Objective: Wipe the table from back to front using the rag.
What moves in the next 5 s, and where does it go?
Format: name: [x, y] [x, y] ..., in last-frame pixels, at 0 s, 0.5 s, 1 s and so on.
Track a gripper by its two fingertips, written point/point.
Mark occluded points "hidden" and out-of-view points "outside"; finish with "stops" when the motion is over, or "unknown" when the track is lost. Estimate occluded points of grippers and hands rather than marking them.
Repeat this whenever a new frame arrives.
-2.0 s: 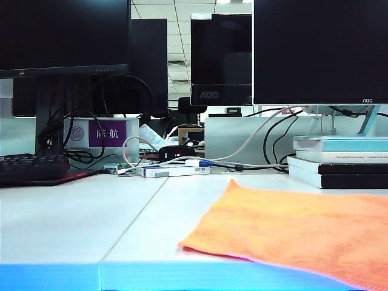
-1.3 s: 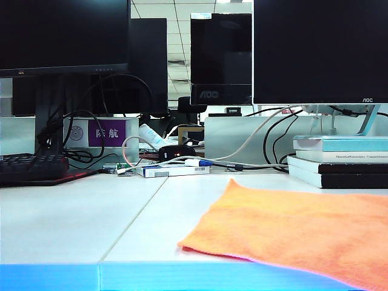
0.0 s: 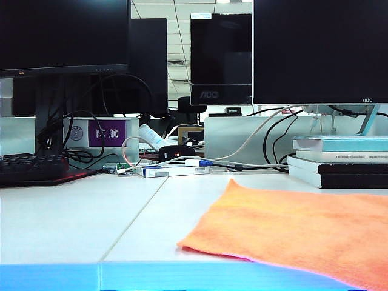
orange rag: [309, 227] [309, 227] [309, 227] [309, 227] [309, 227] [312, 200] [336, 127] [334, 173] [331, 197] [329, 204] [327, 204]
robot's right gripper: outside [333, 59]/[341, 62] [299, 159]/[333, 162] [298, 201]/[333, 200] [324, 215]/[326, 215] [313, 172]/[315, 172] [341, 56]/[343, 56] [368, 68]/[370, 68] [298, 164]/[300, 164] [282, 162]/[306, 163] [280, 108]/[303, 111]

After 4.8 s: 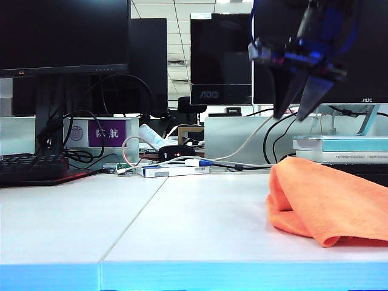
orange rag: [327, 204] [327, 204] [327, 204] [331, 208] [326, 215] [321, 211] [312, 203] [312, 197] [311, 193] [305, 188] [293, 185]
robot's right gripper: [273, 121]/[296, 124] [311, 111]/[337, 117] [311, 159]/[337, 162] [324, 215]/[326, 215] [322, 227]/[324, 226] [314, 226]/[318, 227] [293, 206]/[296, 206] [276, 201]/[278, 201] [303, 193]/[305, 193] [289, 190]/[291, 190] [277, 187]/[279, 187]

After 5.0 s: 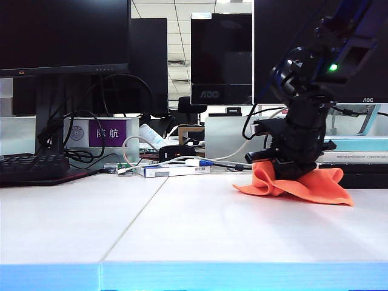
orange rag: [293, 185] [283, 181] [275, 178] [267, 175] [263, 173] [266, 170] [269, 169] [266, 168] [265, 167] [262, 168] [255, 168]
robot's right gripper: [277, 187]/[280, 187] [268, 184]/[270, 183] [262, 181]/[264, 181] [255, 179]/[257, 179] [250, 177]/[252, 177] [255, 174]/[257, 174] [260, 172]/[262, 172] [257, 173]/[259, 173] [257, 173]/[259, 173] [248, 174]/[265, 169] [241, 176]/[260, 168]

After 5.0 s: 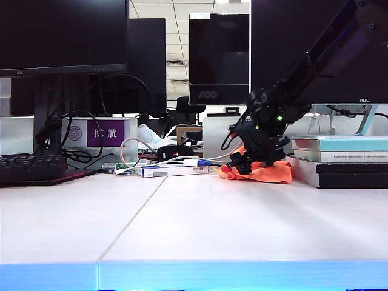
orange rag: [255, 168] [245, 169] [238, 170] [236, 170] [232, 170] stops
robot's right gripper: [240, 176]/[259, 168] [229, 177]/[248, 168] [223, 177]/[243, 167] [223, 176]/[243, 165] [211, 161]/[237, 148] [212, 135]/[220, 132] [222, 64]/[224, 64] outside outside outside outside

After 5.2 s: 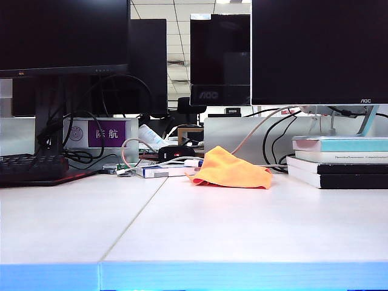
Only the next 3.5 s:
robot's left gripper: outside [46, 47]/[46, 47] [8, 99]/[8, 99] outside outside stops

